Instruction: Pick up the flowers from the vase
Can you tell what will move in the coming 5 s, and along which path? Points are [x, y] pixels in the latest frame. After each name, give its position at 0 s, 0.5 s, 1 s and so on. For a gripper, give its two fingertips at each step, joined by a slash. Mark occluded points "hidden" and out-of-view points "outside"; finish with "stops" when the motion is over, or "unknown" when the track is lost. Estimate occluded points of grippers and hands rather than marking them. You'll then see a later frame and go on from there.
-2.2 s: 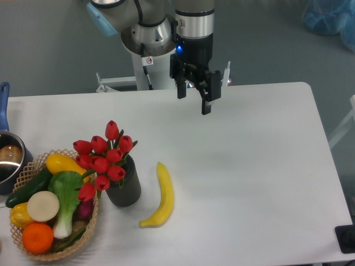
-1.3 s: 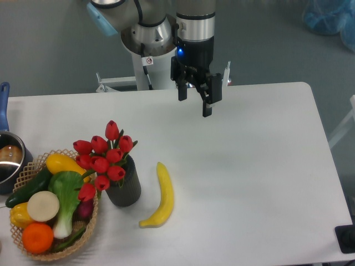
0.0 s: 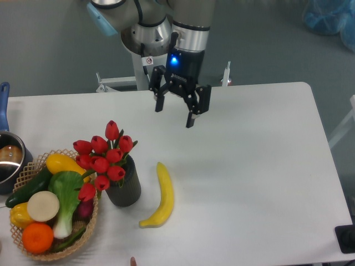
gripper: [188, 126]/[160, 112] [166, 133]/[136, 115] [153, 137]/[124, 117] [147, 142]/[121, 121] [143, 149]/[119, 126] [139, 163]/[116, 137] [135, 168]/[113, 142] [129, 175]/[108, 148] [125, 182]/[105, 154] [120, 184]/[100, 155] [118, 184]/[99, 155]

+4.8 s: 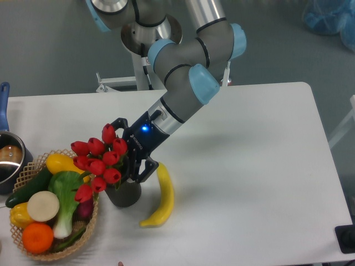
red tulip bouquet: [102, 164] [102, 165] [102, 168] [104, 165] [107, 153] [109, 140] [108, 129] [105, 117] [112, 109] [118, 101] [132, 98]
gripper: [118, 184]/[99, 155] [118, 184]/[99, 157] [109, 178]/[102, 167] [111, 177]/[103, 166] [115, 167]/[106, 155] [117, 155]/[107, 142] [113, 148]/[102, 134] [107, 138]/[97, 123] [108, 129]/[97, 113] [120, 122]/[108, 105] [134, 120]/[122, 103]

